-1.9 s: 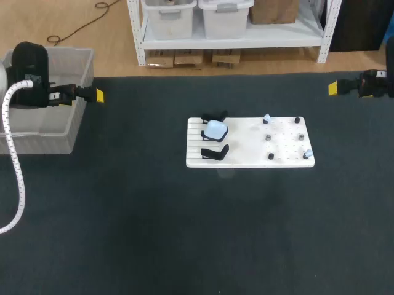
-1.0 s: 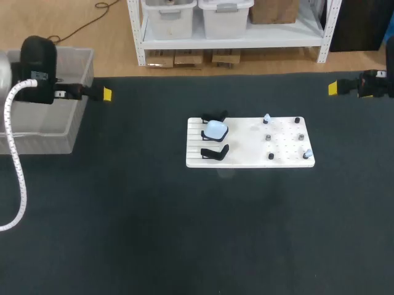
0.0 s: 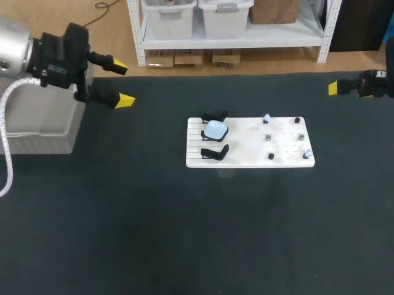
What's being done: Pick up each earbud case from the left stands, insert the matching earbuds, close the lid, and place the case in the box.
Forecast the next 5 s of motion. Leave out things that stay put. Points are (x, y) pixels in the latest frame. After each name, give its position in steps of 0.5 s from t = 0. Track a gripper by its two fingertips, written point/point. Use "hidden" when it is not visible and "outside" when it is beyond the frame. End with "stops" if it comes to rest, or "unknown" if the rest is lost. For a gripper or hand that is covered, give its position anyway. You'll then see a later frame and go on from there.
robot's left gripper: (126, 72)/(131, 100) (150, 84)/(147, 111) (165, 94)/(163, 119) (181, 100)/(179, 126) (195, 110)/(193, 136) (200, 117)/(197, 141) (204, 122)/(203, 139) (208, 122)/(207, 136) (211, 123)/(210, 135) (213, 124)/(213, 135) (213, 125)/(213, 136)

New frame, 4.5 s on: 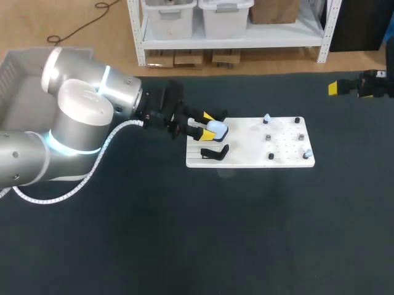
light blue earbud case: (217, 130) (216, 127) (216, 125) (215, 123) (210, 117) (206, 112) (206, 110) (211, 113) (211, 115) stops
robot's left gripper: (213, 124)/(213, 135) (213, 125)/(213, 136) (214, 126)/(214, 135) (212, 119)/(212, 126) (205, 109)/(204, 116) (203, 109)/(203, 116) (204, 109)/(204, 116) (211, 112)/(211, 119) (211, 117)/(211, 124) stops
robot's right gripper: (331, 92)/(358, 94) (331, 92)/(358, 94) (331, 92)/(358, 94) (331, 92)/(358, 94) (331, 92)/(358, 94) (331, 92)/(358, 94) (331, 92)/(358, 94) (309, 99)/(335, 97) (271, 117)/(298, 108) (247, 126)/(276, 114) (232, 132)/(262, 119)

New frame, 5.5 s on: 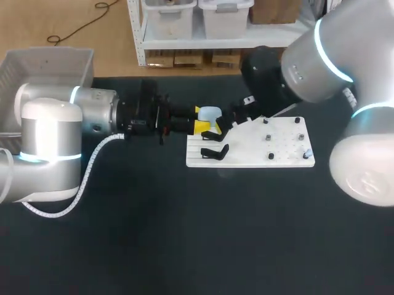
robot's right gripper: (220, 130)/(250, 117) (213, 126)/(244, 115) (214, 124)/(245, 114) (214, 123)/(246, 113) (215, 117)/(247, 107) (220, 99)/(252, 88) (261, 102)/(294, 87) (293, 134)/(326, 117) (310, 151)/(330, 140) (306, 155)/(325, 144) (304, 157)/(320, 148)

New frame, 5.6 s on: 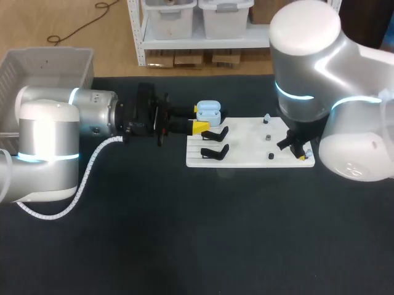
light blue earbud case: (208, 114) (208, 114) (208, 114) (208, 114) (208, 114) (208, 114) (210, 123) (211, 126) (212, 130) (217, 130) (218, 130)
light blue earbud: (308, 153) (309, 153) (310, 153) (310, 153) (306, 140) (280, 117) (259, 114) (248, 113) (236, 112) (231, 117) (230, 118)
robot's left gripper: (209, 116)/(209, 124) (209, 116)/(209, 124) (209, 116)/(209, 124) (209, 116)/(209, 124) (209, 116)/(209, 124) (209, 116)/(209, 124) (212, 126)/(211, 134) (212, 128)/(211, 136) (213, 131)/(212, 139) (218, 131)/(217, 140) (219, 131)/(218, 139)
robot's right gripper: (304, 157)/(318, 149) (306, 157)/(316, 151) (307, 156)/(315, 152) (308, 156)/(314, 153) (303, 143)/(309, 140) (275, 121)/(283, 119) (251, 118)/(258, 115) (247, 116)/(254, 114) (235, 115)/(243, 114) (230, 119)/(238, 119) (228, 119)/(236, 119)

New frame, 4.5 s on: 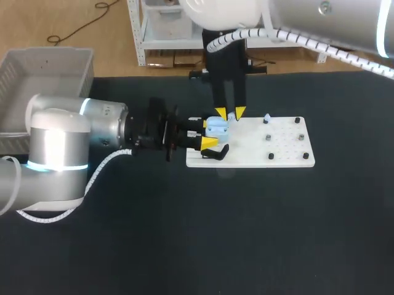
light blue earbud: (231, 117) (230, 118) (225, 120) (224, 122) (224, 124) (224, 125) (225, 126) stops
robot's right gripper: (230, 119)/(238, 119) (228, 119)/(236, 119) (224, 125)/(232, 125) (222, 123)/(229, 123) (223, 126)/(231, 126) (223, 126)/(231, 126) (224, 128)/(231, 128) (215, 128)/(237, 127) (215, 108)/(242, 109) (249, 102)/(270, 103) (261, 98)/(280, 103)

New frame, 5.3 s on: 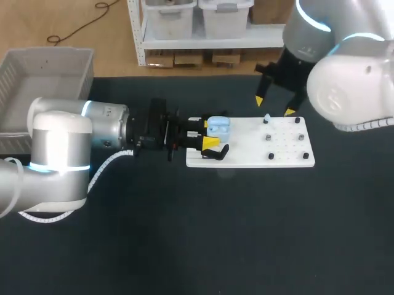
robot's right gripper: (262, 105)/(285, 114) (264, 113)/(280, 121) (261, 117)/(276, 124) (261, 115)/(274, 121) (264, 115)/(276, 122) (265, 117)/(276, 124) (265, 117)/(274, 122) (264, 117)/(272, 122) (265, 118)/(271, 122) (265, 118)/(270, 121) (268, 113)/(273, 116)

